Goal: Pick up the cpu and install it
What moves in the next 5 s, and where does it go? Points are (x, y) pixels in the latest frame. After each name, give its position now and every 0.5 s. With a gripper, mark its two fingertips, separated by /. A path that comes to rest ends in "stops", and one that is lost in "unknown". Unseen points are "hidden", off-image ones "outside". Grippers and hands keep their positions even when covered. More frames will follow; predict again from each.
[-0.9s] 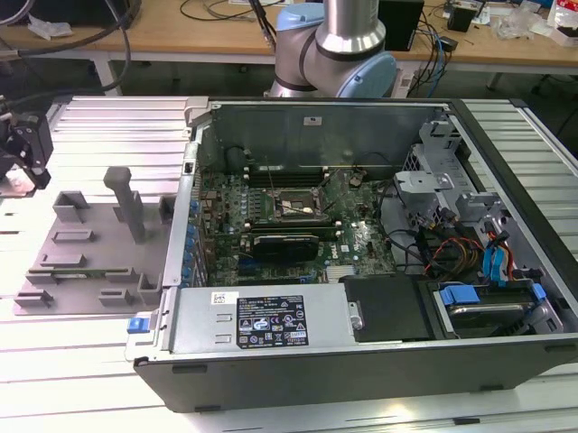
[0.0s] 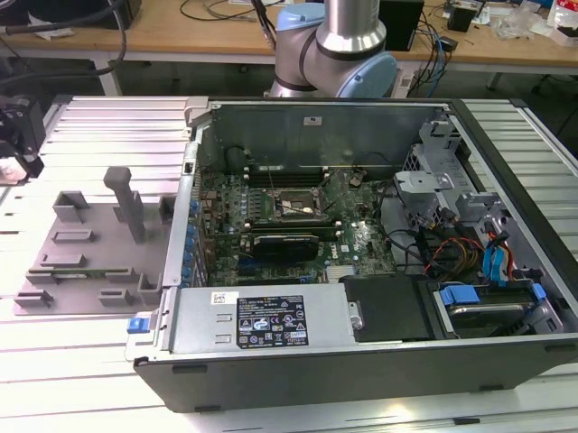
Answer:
silver square CPU: (5, 171) hidden hidden hidden hidden hidden hidden hidden (0, 125) (7, 125) (16, 124)
gripper: (42, 179)/(6, 180) (37, 171)/outside (31, 161)/outside (24, 151)/outside (20, 145)/outside (17, 140)/outside (15, 136)/outside (16, 136)/outside (30, 136)/outside (45, 136)/(3, 137) (60, 136)/(19, 137)

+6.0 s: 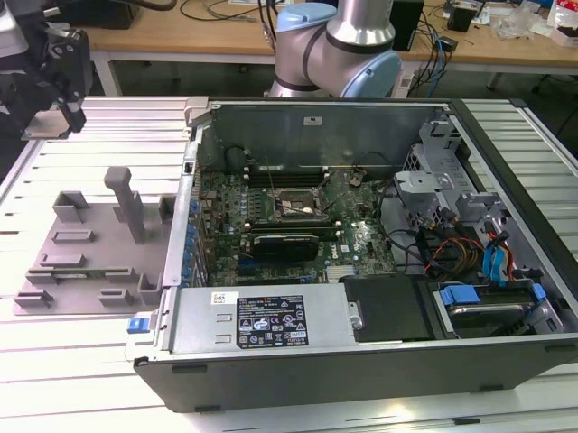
silver square CPU: (46, 124) (61, 124) (75, 124) (88, 124) (101, 124) (116, 124) (133, 124) (151, 124) (174, 123) (200, 123) (220, 122)
gripper: (83, 135)/(43, 137) (98, 135)/(58, 136) (109, 135)/(69, 136) (121, 135)/(81, 136) (137, 135)/(97, 136) (148, 134)/(109, 136) (162, 134)/(123, 135) (182, 134)/(143, 135) (198, 134)/(159, 135) (225, 133)/(187, 134) (246, 133)/(208, 134)

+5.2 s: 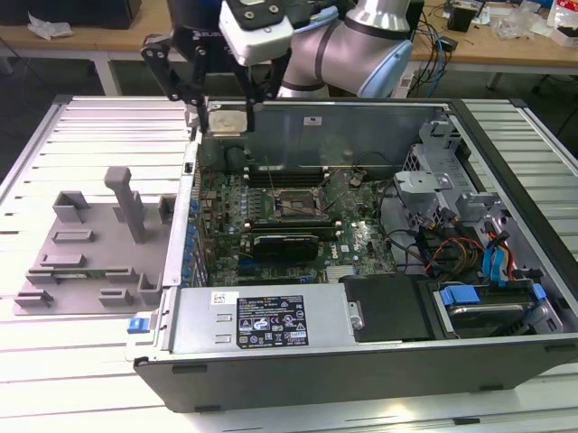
silver square CPU: (228, 122) (249, 122) (267, 123) (275, 123) (286, 130) (295, 137) (303, 143) (308, 149) (312, 154) (316, 158) (315, 161)
gripper: (253, 133)/(215, 134) (273, 133)/(235, 134) (290, 132)/(252, 133) (295, 132)/(257, 133) (305, 139)/(268, 140) (314, 144)/(278, 145) (321, 151)/(286, 152) (325, 155)/(290, 156) (330, 160)/(296, 161) (331, 165)/(298, 167) (330, 169)/(297, 170)

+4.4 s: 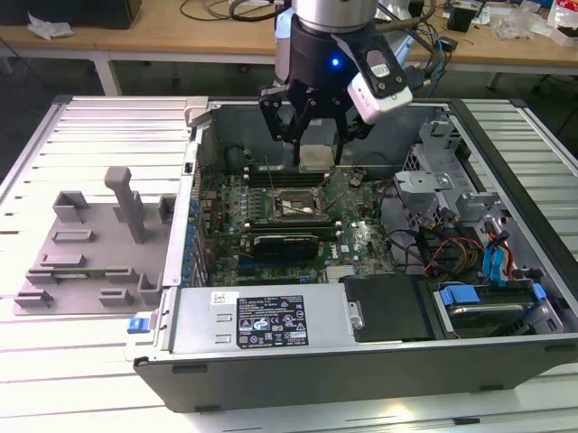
silver square CPU: (316, 158) (315, 161) (314, 163) (312, 165) (310, 168) (309, 171) (308, 175) (307, 176) stops
gripper: (332, 164)/(298, 166) (330, 168)/(297, 169) (329, 170)/(297, 171) (327, 169)/(296, 170) (325, 172)/(294, 173) (324, 174)/(294, 175) (323, 180)/(293, 181) (322, 179)/(292, 180) stops

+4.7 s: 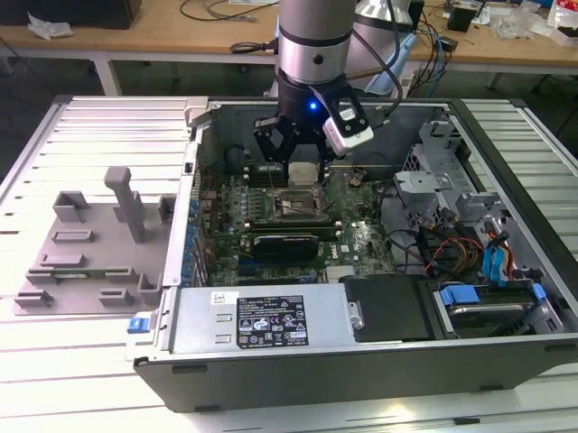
gripper: (317, 178)/(288, 179) (317, 178)/(288, 179) (317, 178)/(288, 179) (318, 181)/(290, 178) (319, 183)/(292, 177) (319, 185)/(293, 176) (319, 187)/(294, 176) (319, 189)/(296, 175) (318, 190)/(297, 175) (317, 192)/(299, 176) (316, 194)/(300, 176)

